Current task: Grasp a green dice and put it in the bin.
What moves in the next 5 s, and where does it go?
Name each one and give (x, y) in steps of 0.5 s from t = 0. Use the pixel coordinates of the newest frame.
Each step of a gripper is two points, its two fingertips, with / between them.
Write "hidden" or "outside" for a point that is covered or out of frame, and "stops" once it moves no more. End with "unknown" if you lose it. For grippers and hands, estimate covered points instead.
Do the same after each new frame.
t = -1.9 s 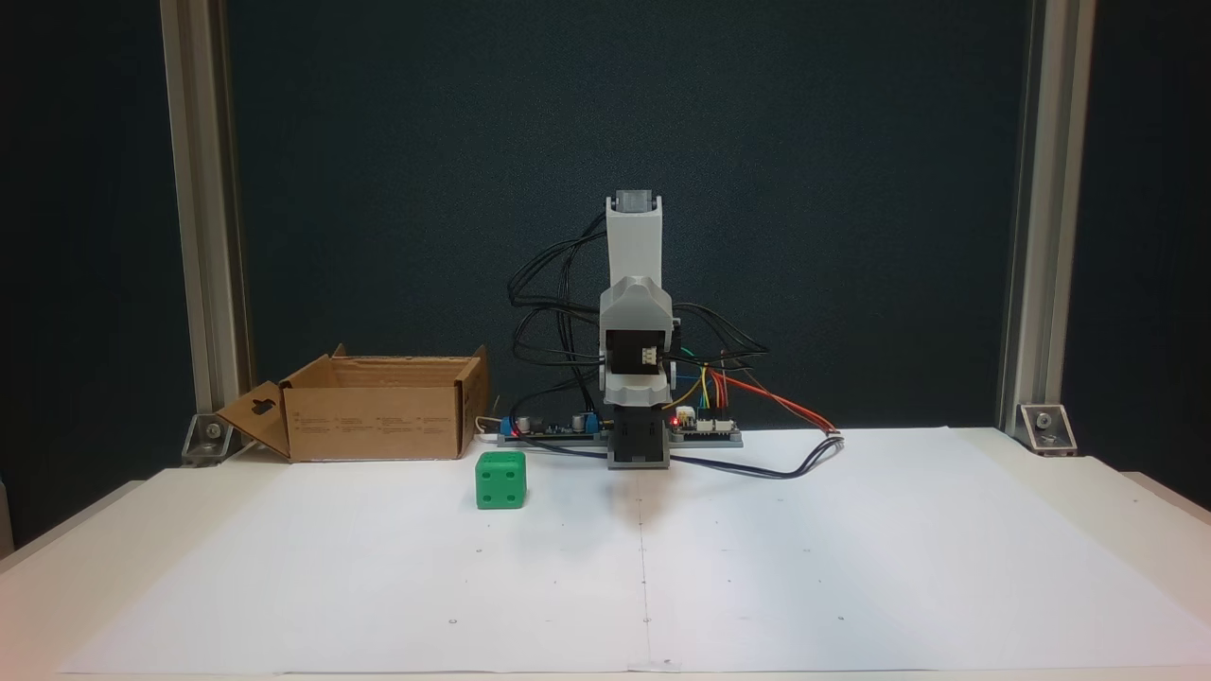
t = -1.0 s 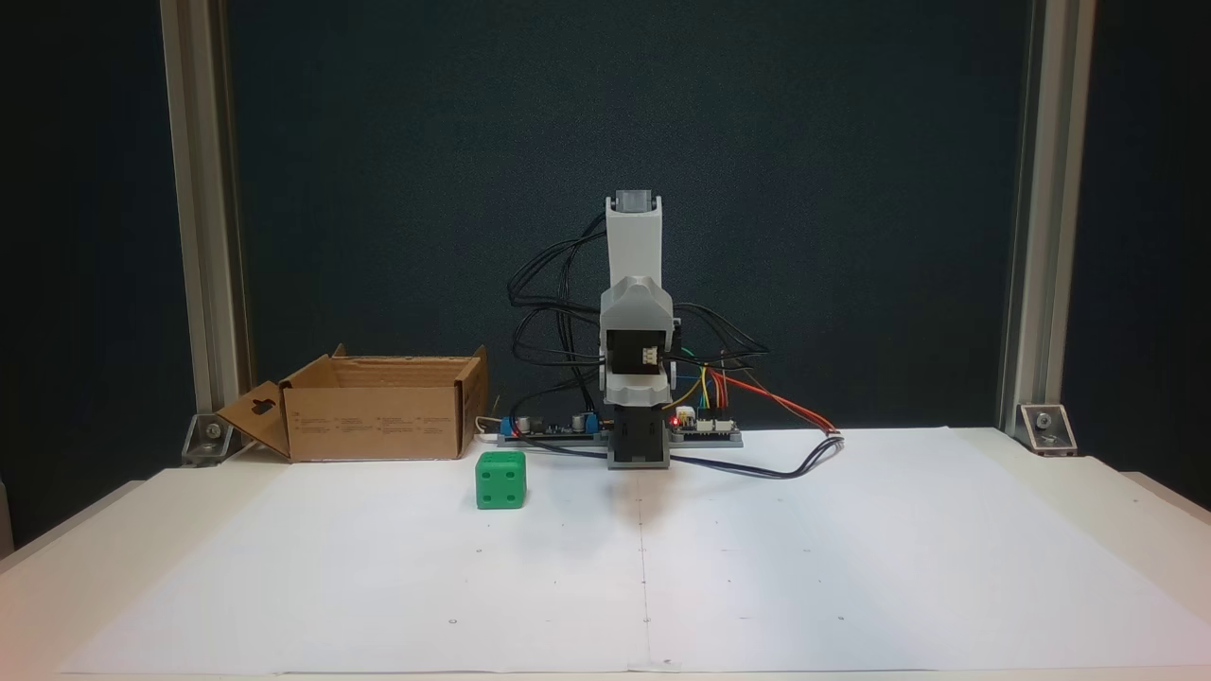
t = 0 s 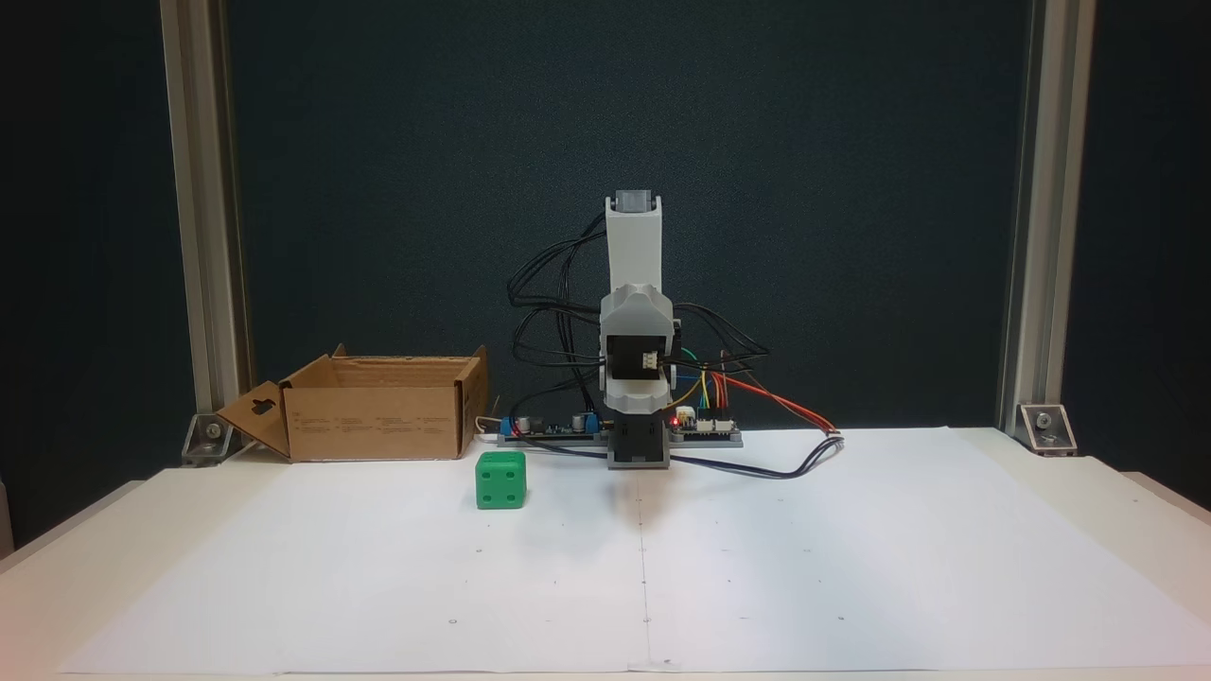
gray robot gripper: (636, 291)/(638, 407) (628, 397)/(630, 486) (605, 405)/(617, 443) (566, 346)/(601, 362) (540, 348)/(571, 351) (487, 385)/(522, 382) (476, 409)/(507, 405) (478, 429)/(502, 425) (485, 445)/(502, 440) (499, 454)/(507, 446) (501, 462)/(507, 453)

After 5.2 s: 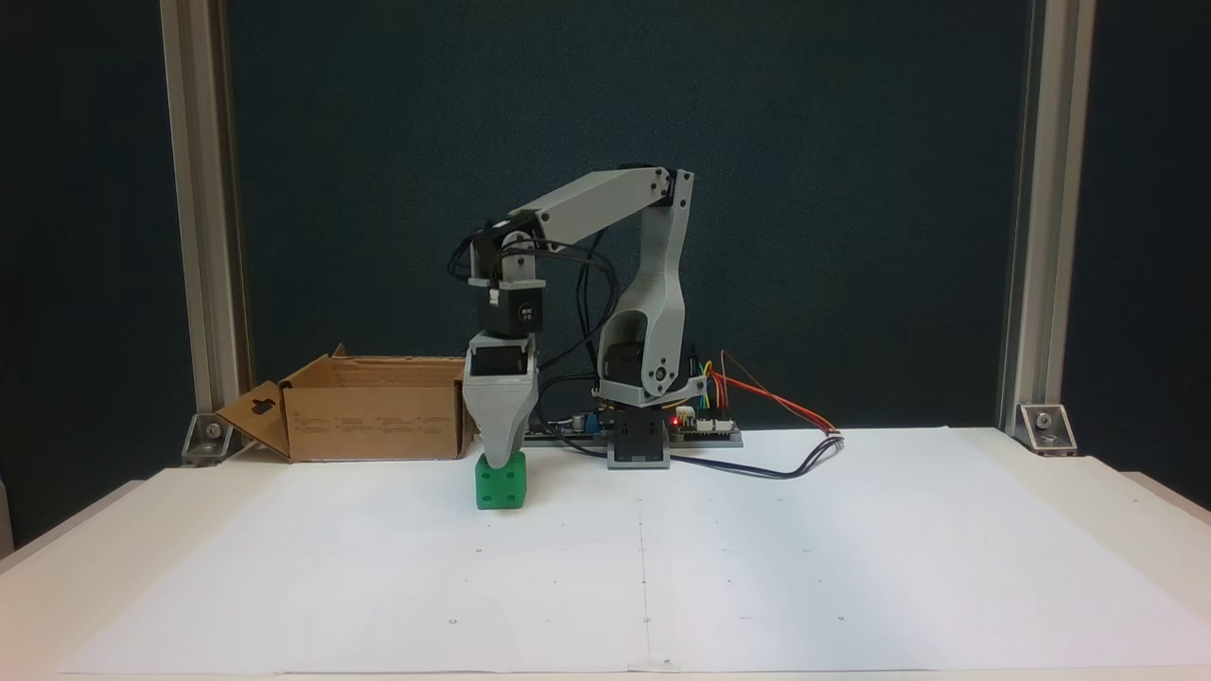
gray robot gripper: (498, 465)/(505, 456) (488, 492)/(500, 477) (497, 497)/(505, 480) (490, 499)/(504, 482) (488, 501)/(504, 484) (487, 506)/(504, 488) (479, 508)/(503, 488) (480, 510)/(504, 489) (488, 513)/(505, 490) stops

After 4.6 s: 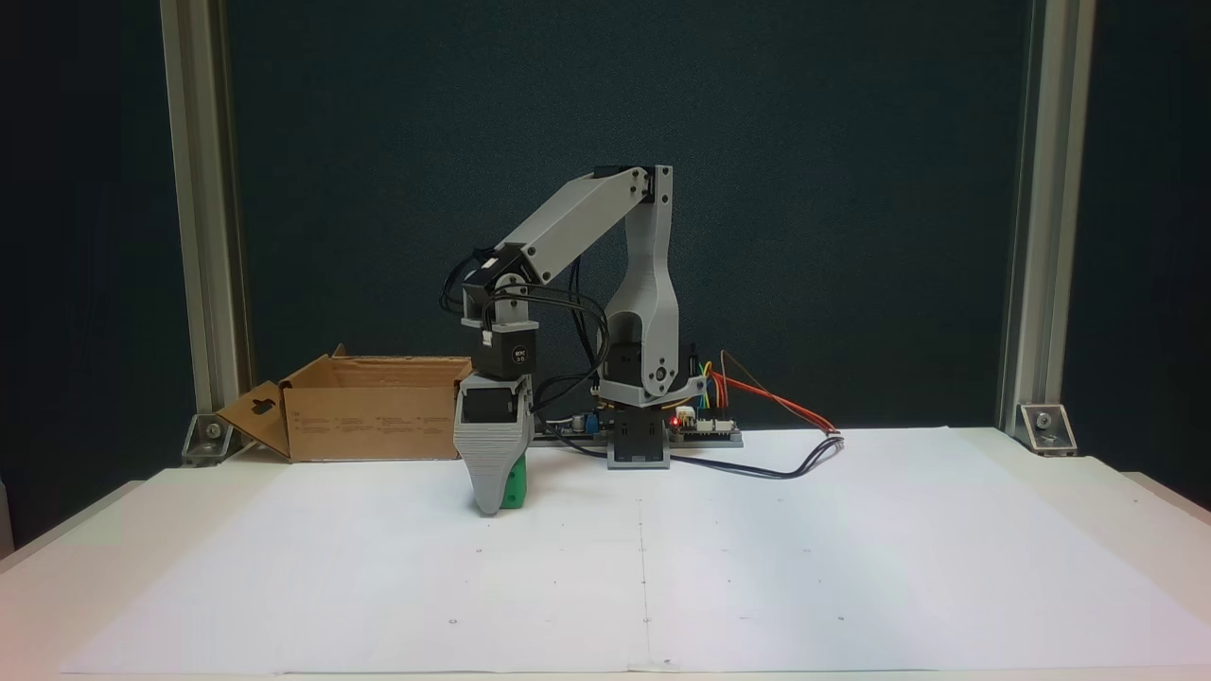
green dice: (500, 479) (503, 473) (506, 468) (513, 394) (470, 316) (414, 295) (396, 339) (392, 382) hidden hidden hidden
gray robot gripper: (488, 513)/(505, 490) (492, 503)/(509, 484) (496, 494)/(513, 477) (499, 415)/(525, 407) (442, 329)/(486, 335) (379, 304)/(435, 317) (369, 348)/(423, 357) (349, 388)/(408, 399) (299, 285)/(366, 333) (408, 192)/(458, 283) (537, 235)/(562, 336)

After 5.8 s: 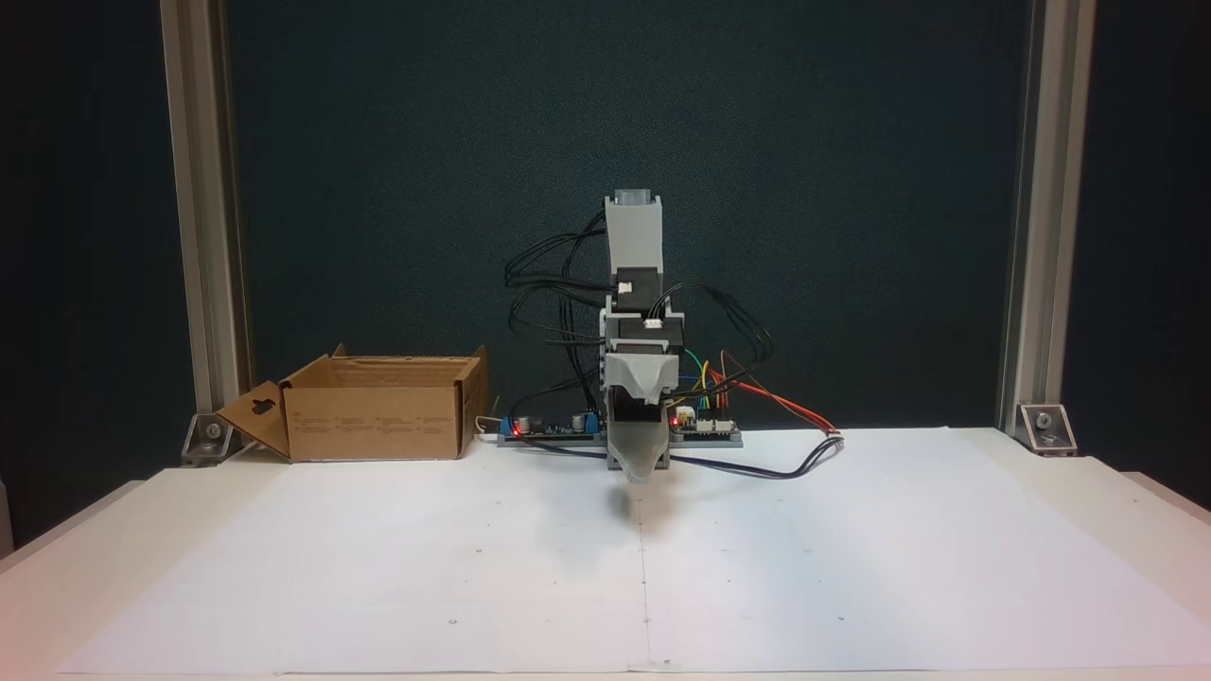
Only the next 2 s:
gray robot gripper: (645, 397)/(638, 481) (642, 348)/(638, 448) (640, 299)/(638, 416) stops

